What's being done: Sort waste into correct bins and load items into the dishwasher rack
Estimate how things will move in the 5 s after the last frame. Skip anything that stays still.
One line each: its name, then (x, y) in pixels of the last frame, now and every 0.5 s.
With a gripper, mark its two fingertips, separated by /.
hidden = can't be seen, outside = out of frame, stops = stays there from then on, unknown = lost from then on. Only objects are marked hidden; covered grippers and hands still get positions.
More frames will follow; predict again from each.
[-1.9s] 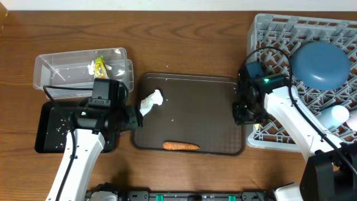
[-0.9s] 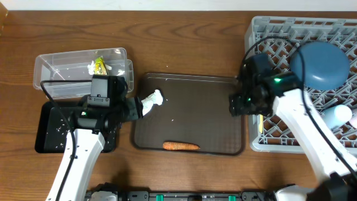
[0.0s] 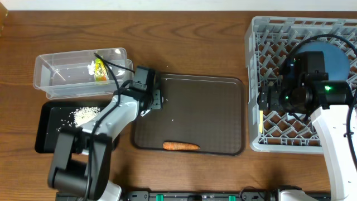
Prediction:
crumpled white napkin: (151, 102) (151, 103) (128, 78) (114, 63) hidden (115, 71) stops
orange carrot: (181, 146) (181, 146) (181, 146) (181, 146) (181, 146) (181, 146) (181, 146) (181, 146) (178, 141) (176, 139) (174, 137)
robot's left gripper: (145, 99)/(159, 100) (149, 100)/(152, 100) (106, 70)/(113, 68) (103, 66)/(116, 62) (121, 87)/(137, 84) (155, 130)/(171, 137) (166, 136)/(180, 148) (167, 139)/(182, 150) (170, 139)/(179, 146) (172, 137)/(179, 142) (174, 137)/(178, 140)

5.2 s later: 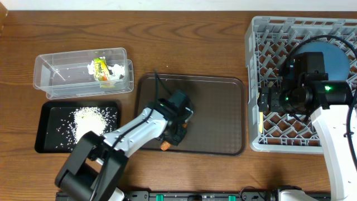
orange carrot: (173, 136) (126, 108) (73, 114) (70, 125) (70, 131) (71, 133) (72, 134) hidden (73, 135) stops
robot's left gripper: (172, 135)/(176, 138) (125, 105)/(130, 105) (73, 115)/(76, 112) (69, 132)/(72, 128) (70, 137)/(76, 130) (62, 127)/(73, 114) (120, 117)/(142, 114) (116, 129)/(141, 130) (95, 127)/(128, 131) stops
robot's right gripper: (259, 101)/(287, 104) (259, 101)/(287, 104) (259, 102)/(288, 104) (259, 102)/(288, 104) (259, 102)/(288, 104) (259, 100)/(288, 103) (250, 92)/(277, 95) (261, 102)/(289, 107) (270, 119)/(302, 121) (268, 129)/(300, 131) (270, 129)/(302, 131)

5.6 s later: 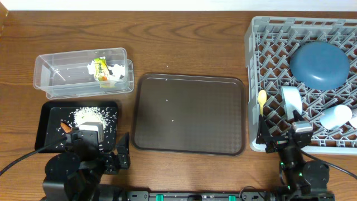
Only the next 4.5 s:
robot's left gripper: (95, 130)/(128, 133) (95, 130)/(128, 133) (95, 130)/(128, 133) (95, 130)/(128, 133) (90, 132)/(124, 133) (92, 133)/(124, 134) (98, 111)/(129, 112) (102, 113)/(132, 115) stops

